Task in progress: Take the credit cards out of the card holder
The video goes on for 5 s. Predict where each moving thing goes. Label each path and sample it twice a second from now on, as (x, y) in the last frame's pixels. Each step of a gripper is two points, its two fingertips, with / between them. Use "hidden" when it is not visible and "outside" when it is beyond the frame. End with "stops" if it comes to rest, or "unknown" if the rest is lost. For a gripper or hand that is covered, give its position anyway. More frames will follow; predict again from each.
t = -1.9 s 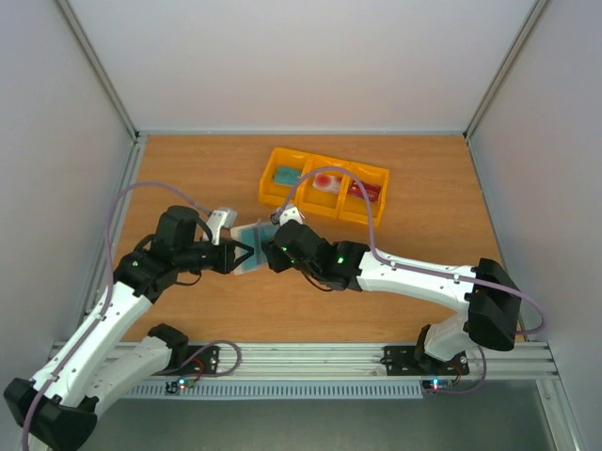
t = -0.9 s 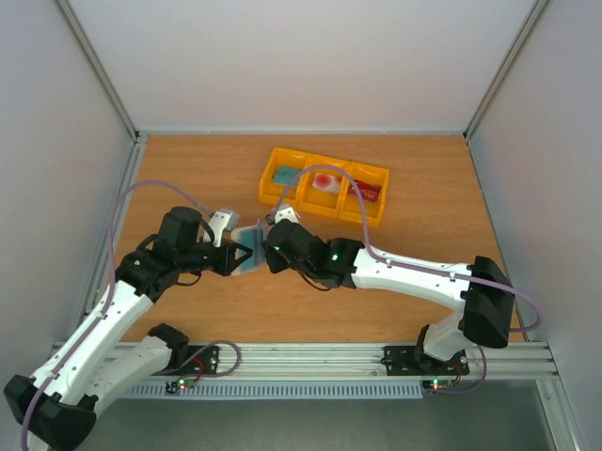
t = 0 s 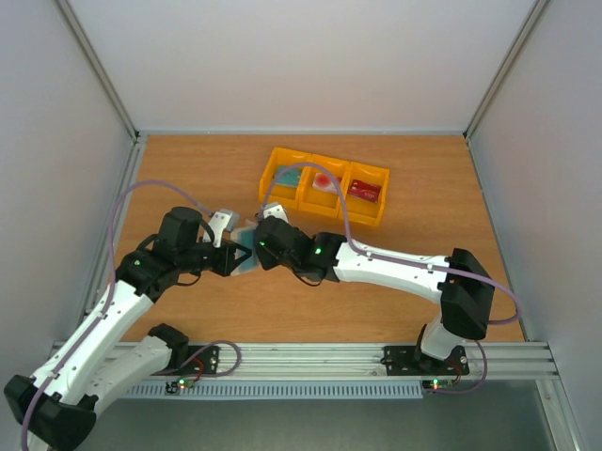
robot's right gripper: (261, 243)/(269, 236) (263, 241)/(266, 239) (262, 241)/(265, 239) (260, 243)/(266, 237) (255, 248)/(264, 241) (256, 246)/(266, 237) (256, 238)/(256, 238) (254, 245)/(256, 243) (254, 247)/(254, 247) (256, 249)/(256, 248) (261, 252)/(261, 252)

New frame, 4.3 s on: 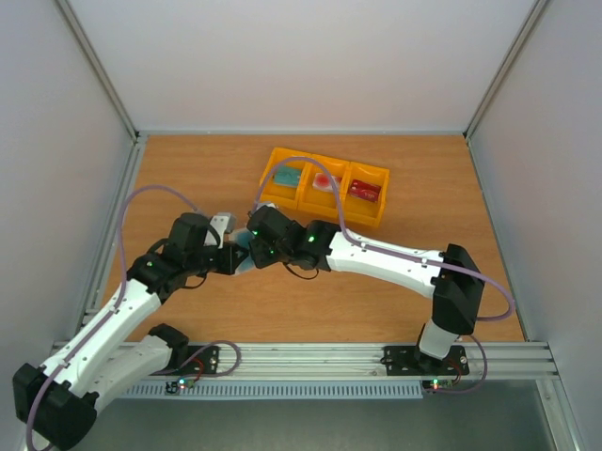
card holder with clear sleeves: (248, 247) (250, 248) (248, 243) (241, 239) (241, 239) (244, 236) (250, 231) stops
teal credit card: (247, 246) (249, 246) (247, 240) hidden hidden hidden hidden (246, 231) stops
robot's left gripper: (244, 252)/(246, 252) (248, 253)/(250, 253) (252, 246)/(253, 245) (239, 242)/(240, 241) (241, 244)/(242, 242) (243, 243)/(244, 242) (244, 243)/(245, 242) (246, 238)/(246, 238) stops
robot's right gripper: (255, 248)/(255, 248) (257, 250)/(257, 250) (257, 240)/(257, 240) (236, 239)/(237, 237) (240, 240)/(240, 239) (242, 241)/(243, 240) (240, 245)/(241, 243) (231, 245)/(232, 240) (225, 259)/(228, 247) (252, 251)/(254, 236) (248, 256)/(246, 239)

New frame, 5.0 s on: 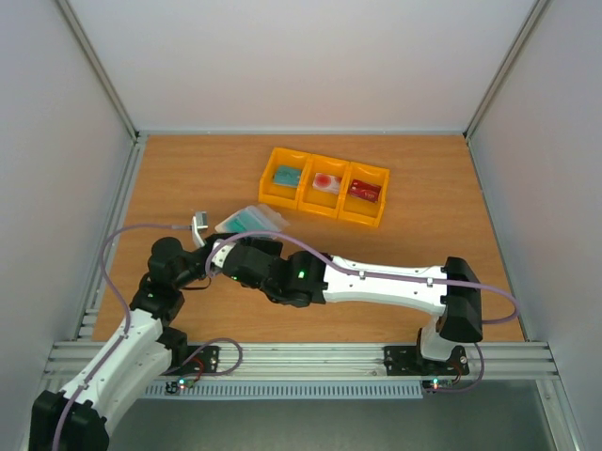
robot's right gripper: (248, 256)/(246, 239) (248, 254)/(244, 240) (247, 250)/(243, 237) (246, 247)/(242, 233) (244, 242)/(244, 241) (247, 244)/(247, 243) (245, 247)/(245, 246) (245, 245)/(245, 237) (253, 235)/(257, 216) (252, 247)/(248, 235) (249, 241)/(243, 229)

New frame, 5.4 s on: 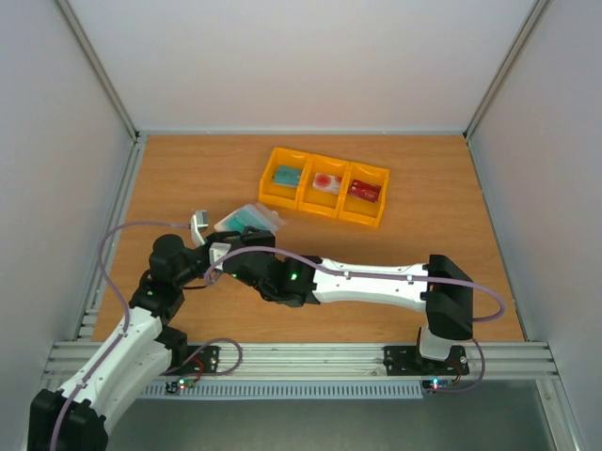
card holder with clear sleeves: (249, 226) (246, 228) (245, 229) (249, 231) (249, 232) (258, 230) (253, 218) (248, 205) (243, 197) stops
teal credit card: (245, 225) (243, 226) (243, 227) hidden (246, 232) (257, 228) (254, 215) (250, 202) (246, 194) stops
robot's left gripper: (245, 234)/(245, 233) (241, 234)/(242, 233) (242, 235)/(243, 234) (245, 235)/(245, 235) (247, 236)/(248, 235) (256, 235)/(257, 234) (254, 231)/(255, 230) (243, 211)/(243, 210) (239, 203)/(239, 202) stops
robot's right gripper: (251, 242)/(245, 228) (246, 243)/(242, 228) (246, 236)/(246, 236) (252, 228)/(252, 228) (250, 233)/(251, 228) (257, 234)/(263, 218) (258, 248)/(266, 233) (259, 221)/(264, 217) (240, 250)/(245, 235) (237, 234)/(234, 226) (247, 222)/(242, 216)

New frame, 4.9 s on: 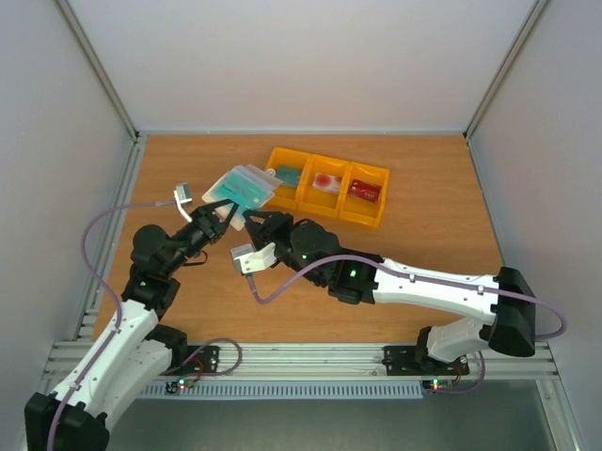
teal credit card: (244, 191) (241, 188) (240, 189) (240, 189) (240, 189) (243, 187) (241, 194) (241, 195) (240, 195) (237, 197) (235, 202)
robot's left gripper: (236, 199)/(236, 199) (234, 198)/(235, 198) (235, 199)/(235, 198) (234, 199)/(234, 199) (234, 200)/(234, 199) (234, 202)/(234, 201) (237, 203)/(238, 203) (238, 204)/(238, 204) (238, 205)/(238, 204) (235, 206)/(235, 205) (237, 213)/(238, 212)
robot's right gripper: (248, 222)/(243, 215) (243, 218)/(238, 215) (242, 230)/(236, 224) (244, 215)/(240, 209) (246, 205)/(243, 201) (242, 197)/(242, 197) (241, 210)/(240, 210) (238, 216)/(238, 216) (235, 218)/(235, 217) (243, 212)/(243, 209) (240, 221)/(242, 214)

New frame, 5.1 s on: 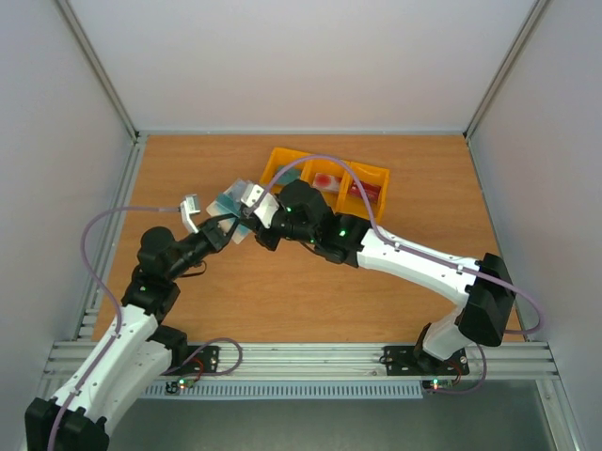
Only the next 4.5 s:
card holder with clear sleeves: (239, 207) (242, 209) (246, 210) (253, 229) (258, 242) (261, 246) (261, 247) (232, 239) (215, 243) (214, 242)
teal credit card: (234, 204) (232, 199) (237, 194) (264, 212) (274, 227) (280, 229) (288, 222) (283, 185) hidden hidden
robot's left gripper: (238, 215)/(239, 214) (241, 218)/(241, 217) (243, 220)/(245, 221) (245, 232)/(247, 233) (252, 247)/(253, 248) (254, 251)/(255, 252) (248, 251)/(249, 252) (217, 235)/(218, 235) (209, 250)/(210, 248) (208, 248)/(210, 247)
robot's right gripper: (239, 220)/(241, 211) (239, 210)/(240, 205) (245, 200)/(245, 199) (270, 222)/(271, 220) (266, 235)/(269, 231) (275, 229)/(276, 228) (284, 216)/(285, 216) (264, 163)/(264, 162) (269, 167)/(269, 167) (279, 169)/(279, 169)

